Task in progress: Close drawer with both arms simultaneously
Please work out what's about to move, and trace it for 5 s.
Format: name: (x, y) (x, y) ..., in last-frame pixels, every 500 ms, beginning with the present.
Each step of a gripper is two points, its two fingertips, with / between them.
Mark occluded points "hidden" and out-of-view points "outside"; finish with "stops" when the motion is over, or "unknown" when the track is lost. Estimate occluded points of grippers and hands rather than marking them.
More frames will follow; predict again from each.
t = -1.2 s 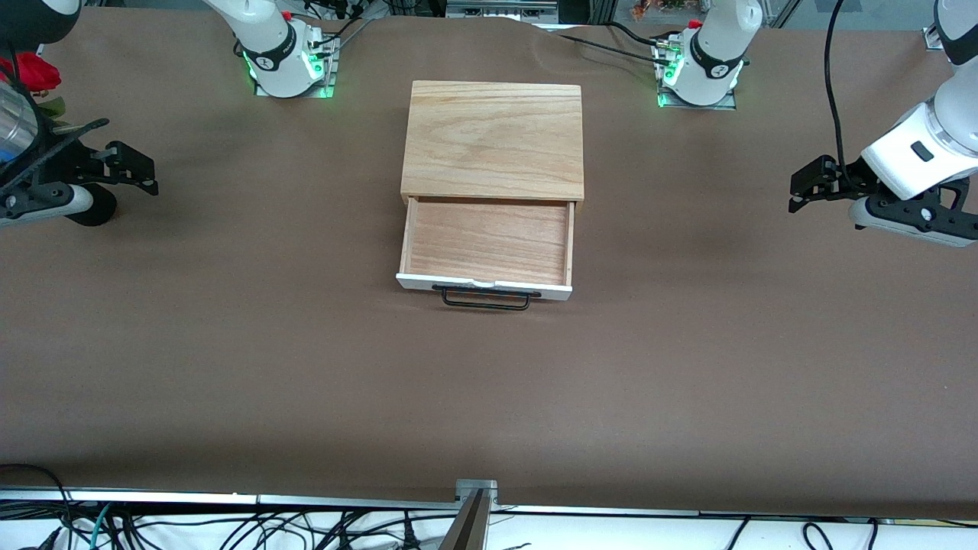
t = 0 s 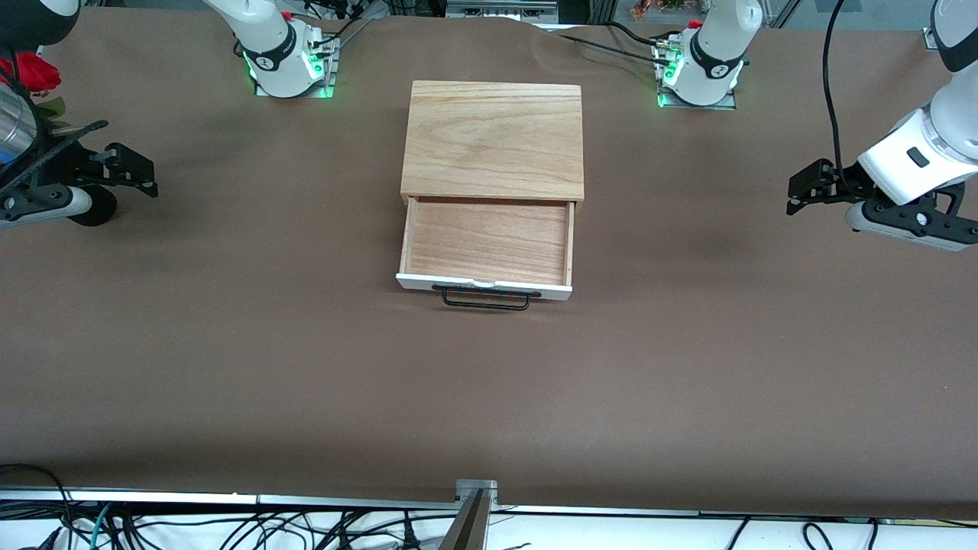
robot's left gripper: (790, 209)/(851, 224) (790, 209)/(851, 224) (790, 210)/(850, 225) (789, 210)/(850, 225) (791, 210)/(853, 225) (789, 210)/(850, 225) (691, 214)/(744, 237) (583, 272)/(630, 287) (521, 296)/(560, 304) (502, 292)/(540, 301) (501, 282)/(539, 292)
robot's right gripper: (91, 205)/(153, 193) (92, 206)/(154, 193) (92, 206)/(154, 193) (93, 206)/(155, 194) (93, 206)/(155, 194) (96, 206)/(157, 194) (178, 243)/(227, 229) (299, 304)/(343, 295) (359, 330)/(401, 327) (400, 310)/(440, 310) (405, 281)/(445, 283)

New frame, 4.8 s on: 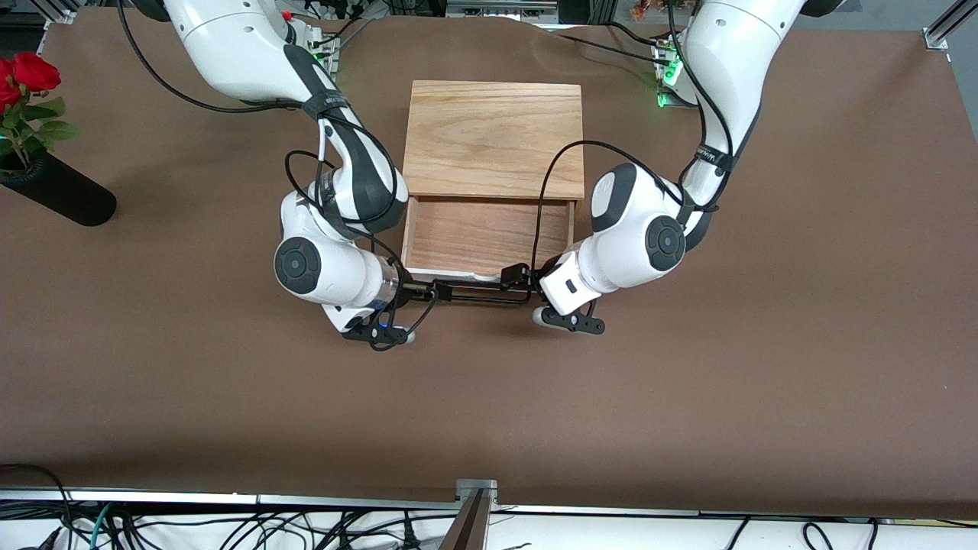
wooden drawer with white front and black handle: (487, 231) (489, 219) (489, 214) (490, 200) (491, 187) (492, 174) (493, 167) (493, 159) stops
robot's left gripper: (502, 285)/(540, 295) (499, 274)/(537, 284) (499, 269)/(537, 278) (500, 265)/(538, 274) (500, 245)/(538, 256) (501, 223)/(539, 234) (506, 203)/(544, 213) (514, 207)/(552, 216) (584, 225)/(633, 240) (723, 244)/(785, 249) (757, 200)/(819, 202)
robot's right gripper: (406, 294)/(446, 296) (402, 272)/(442, 275) (402, 267)/(442, 268) (405, 263)/(446, 263) (416, 247)/(456, 245) (429, 225)/(470, 224) (431, 204)/(471, 203) (428, 204)/(468, 203) (345, 235)/(390, 235) (262, 259)/(313, 261) (197, 249)/(252, 245)

